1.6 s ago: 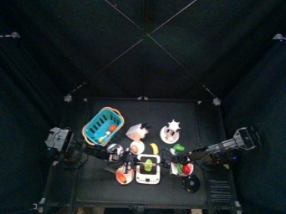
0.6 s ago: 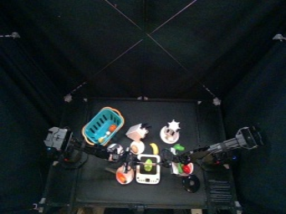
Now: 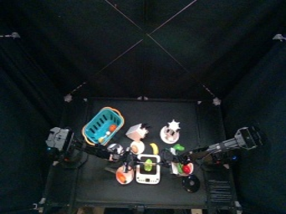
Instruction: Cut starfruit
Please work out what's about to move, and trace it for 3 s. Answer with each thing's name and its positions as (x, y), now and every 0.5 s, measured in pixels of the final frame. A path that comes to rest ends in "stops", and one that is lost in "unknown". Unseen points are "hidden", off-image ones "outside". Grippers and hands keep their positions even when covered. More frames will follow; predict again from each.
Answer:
green starfruit half: (148, 168) (148, 168) (148, 168) (148, 168) (148, 168) (147, 176) (145, 187)

